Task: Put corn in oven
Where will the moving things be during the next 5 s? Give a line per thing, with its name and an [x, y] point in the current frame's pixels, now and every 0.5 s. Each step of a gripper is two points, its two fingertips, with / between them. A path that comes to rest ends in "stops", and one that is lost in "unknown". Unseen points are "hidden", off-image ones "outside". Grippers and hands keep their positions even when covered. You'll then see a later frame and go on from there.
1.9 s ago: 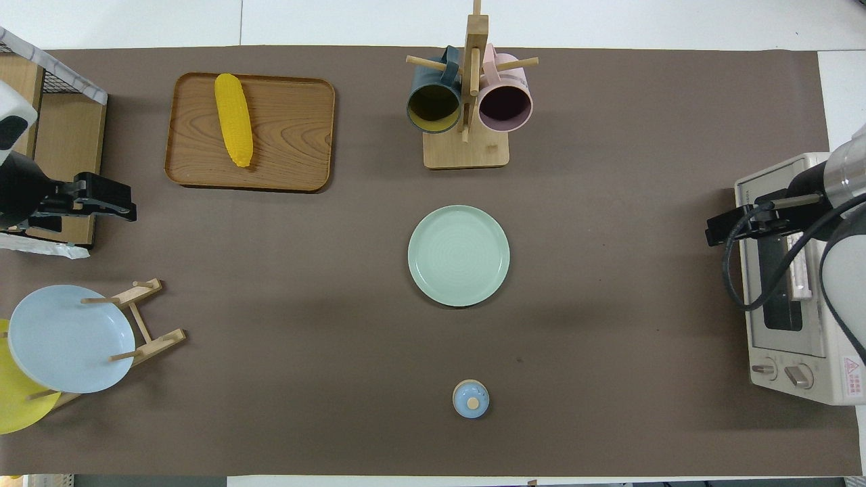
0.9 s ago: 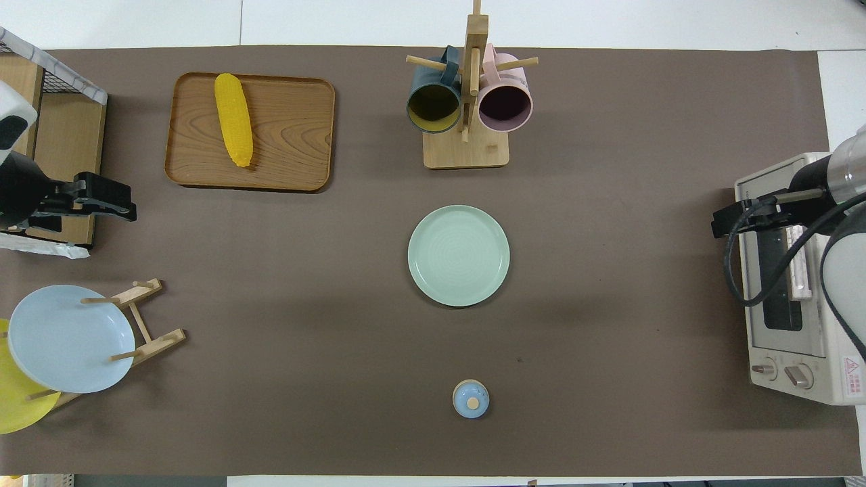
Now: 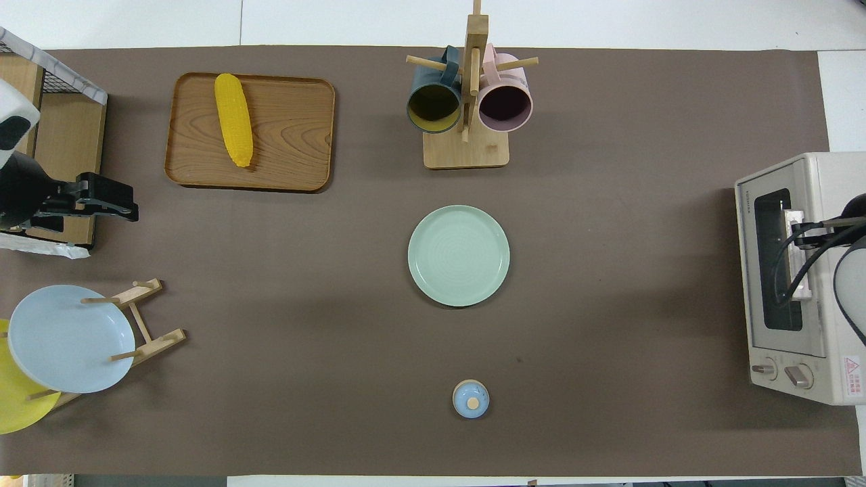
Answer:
yellow corn cob: [234, 119] [234, 119] [234, 119] [234, 119] [234, 119] [233, 120] [235, 123] [246, 140] [292, 186] [403, 272] [462, 284]
toaster oven door: [781, 257] [781, 257] [781, 257] [781, 257] [778, 257] [751, 259] [726, 261] [713, 264] [703, 265] stops
robot's left gripper: [128, 210]/[57, 221] [140, 188]/[71, 199] [221, 166]/[164, 172] [255, 134]/[206, 139] [245, 109]/[197, 113] [252, 111]/[207, 115] [245, 109]/[218, 111] [247, 108]/[219, 112] [310, 182]/[279, 188] [418, 253]/[388, 259] [469, 263]/[441, 269]
robot's right gripper: [803, 241]/[803, 241] [809, 249]/[809, 249] [809, 249]/[809, 249] [802, 252]/[802, 252] [797, 253]/[796, 253] [731, 254]/[730, 254] [685, 251]/[685, 251] [657, 247]/[657, 247] [652, 253]/[652, 253] [638, 242]/[638, 242] [633, 226]/[606, 226]

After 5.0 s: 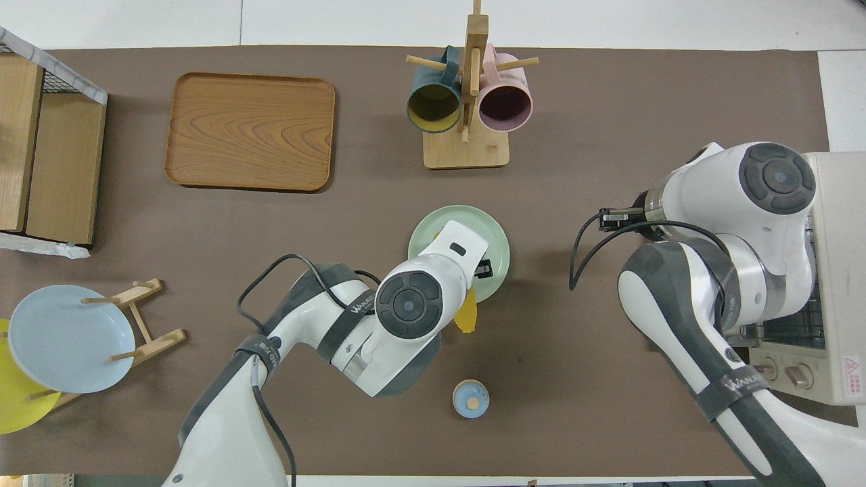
yellow corn cob: [463, 284] [470, 282] [470, 280] [470, 280] [470, 280] [470, 280] [471, 279] [525, 270] [683, 252] hidden hidden
light green plate: [459, 256] [459, 256] [459, 256] [459, 256] [459, 256] [459, 256] [459, 256] [496, 253] hidden hidden hidden
robot's left gripper: [470, 263]/[441, 269] [480, 263]/[445, 270] [460, 250]/[410, 261] [388, 227]/[333, 237] [225, 186]/[161, 199] [118, 223]/[40, 227] [103, 227]/[25, 233] [107, 214]/[30, 220] [119, 205]/[44, 210] [129, 204]/[56, 208] [123, 208]/[48, 213]
robot's right gripper: [633, 226]/[606, 226] [658, 223]/[603, 225] [599, 223]/[541, 225] [507, 238]/[450, 235] [492, 239]/[436, 236] [431, 250]/[385, 249] [419, 264]/[403, 265] [443, 257]/[441, 258] [576, 240]/[574, 240] [677, 249]/[675, 249] [709, 255]/[707, 255]

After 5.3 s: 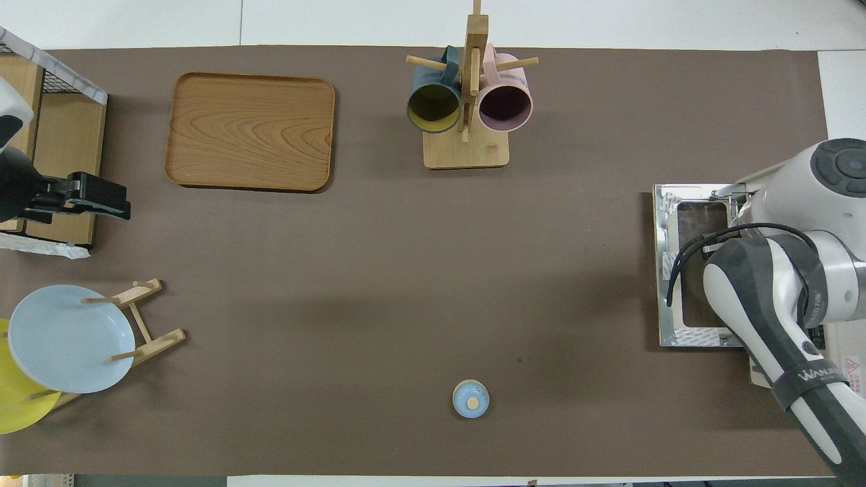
toaster oven door: [702, 265] [702, 265] [702, 265] [702, 265] [703, 265] [716, 263] [755, 258] [776, 257] stops
robot's left gripper: [121, 208]/[46, 213] [123, 211]/[48, 215] [111, 220]/[33, 225] [104, 225]/[25, 230] [105, 227]/[27, 232] [108, 227]/[30, 232] [118, 223]/[43, 228] [112, 219]/[35, 223] [111, 219]/[33, 224] stops
robot's right gripper: [727, 259]/[725, 259] [733, 261]/[706, 263] [689, 252]/[674, 253] [645, 257]/[644, 257] [647, 262]/[646, 262] [663, 260]/[663, 260] [758, 255]/[757, 255] [781, 259]/[780, 259] [787, 273]/[787, 273] [822, 260]/[793, 268] [825, 239]/[757, 253]

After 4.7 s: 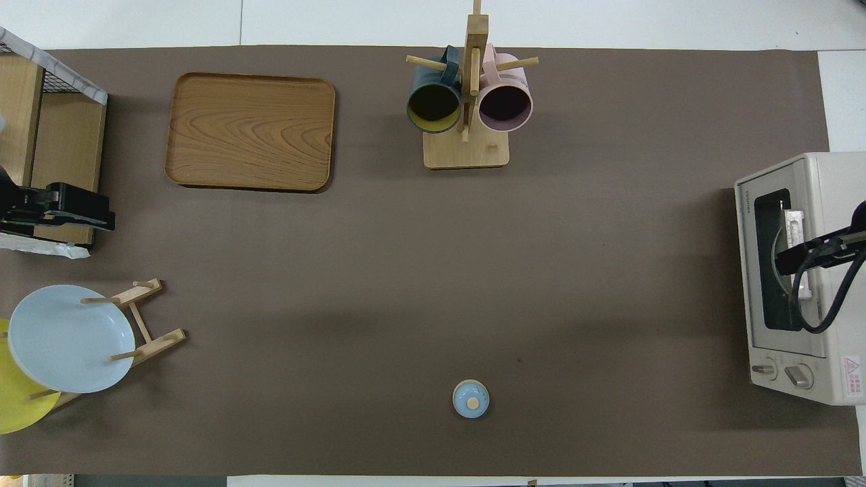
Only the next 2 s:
robot's right gripper: [829, 252]/[781, 265] [817, 233]/[749, 248] [813, 221]/[744, 234] [814, 215]/[745, 227] [820, 217]/[750, 228]

